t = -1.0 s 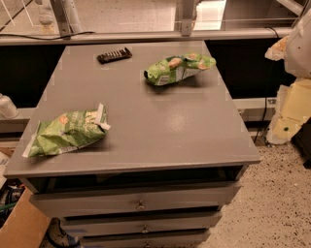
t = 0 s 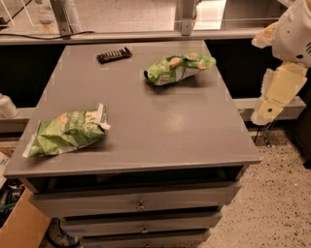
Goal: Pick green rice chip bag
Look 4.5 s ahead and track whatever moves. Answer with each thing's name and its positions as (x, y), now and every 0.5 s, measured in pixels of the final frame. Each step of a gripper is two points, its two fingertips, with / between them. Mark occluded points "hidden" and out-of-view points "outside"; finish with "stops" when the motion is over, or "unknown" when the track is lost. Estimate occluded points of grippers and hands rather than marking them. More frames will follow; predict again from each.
green rice chip bag: (178, 69) (178, 69) (178, 69) (178, 69) (178, 69) (178, 69) (178, 69) (175, 69) (174, 67) (172, 55)
robot gripper: (258, 120)/(254, 42) (236, 101)/(236, 30) (221, 93)/(224, 23) (206, 94)/(216, 29) (189, 93)/(201, 34) (181, 95)/(189, 42) (173, 93)/(179, 49) (170, 80)/(172, 57) (171, 67)/(172, 59) (171, 52)/(172, 44)

